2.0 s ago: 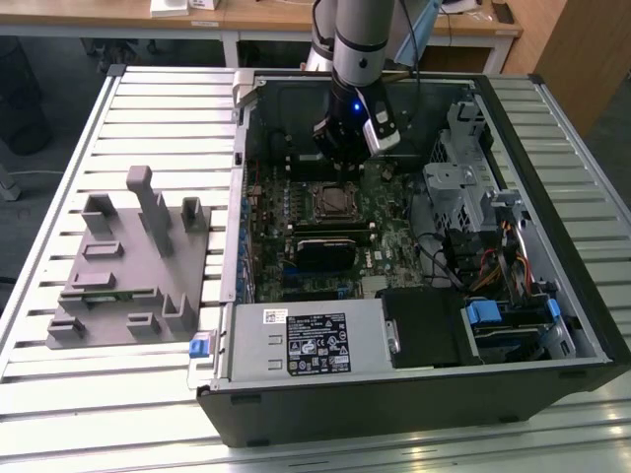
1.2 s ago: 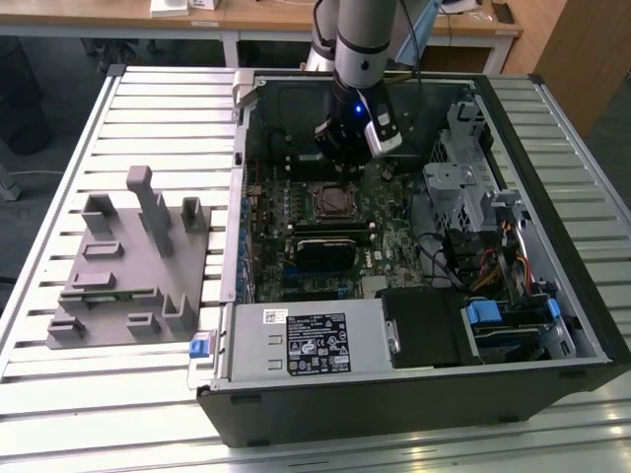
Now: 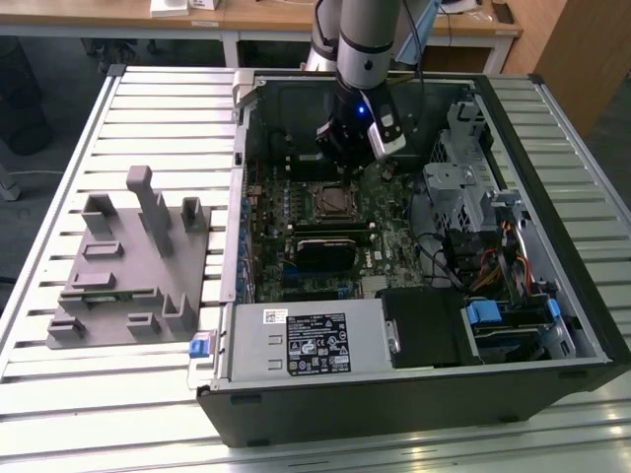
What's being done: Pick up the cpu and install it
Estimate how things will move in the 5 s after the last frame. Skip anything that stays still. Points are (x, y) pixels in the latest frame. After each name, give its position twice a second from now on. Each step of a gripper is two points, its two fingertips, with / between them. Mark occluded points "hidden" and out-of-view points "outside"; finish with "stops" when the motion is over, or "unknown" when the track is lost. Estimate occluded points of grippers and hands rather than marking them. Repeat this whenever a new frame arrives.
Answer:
black robot gripper: (344, 187)/(348, 187) (346, 176)/(350, 176) (347, 169)/(351, 169) (348, 171)/(352, 171) (349, 177)/(352, 177) (349, 184)/(353, 184) (347, 188)/(351, 188) (346, 193)/(350, 193) (345, 197)/(349, 197) (343, 201)/(347, 201) (339, 205)/(343, 205)

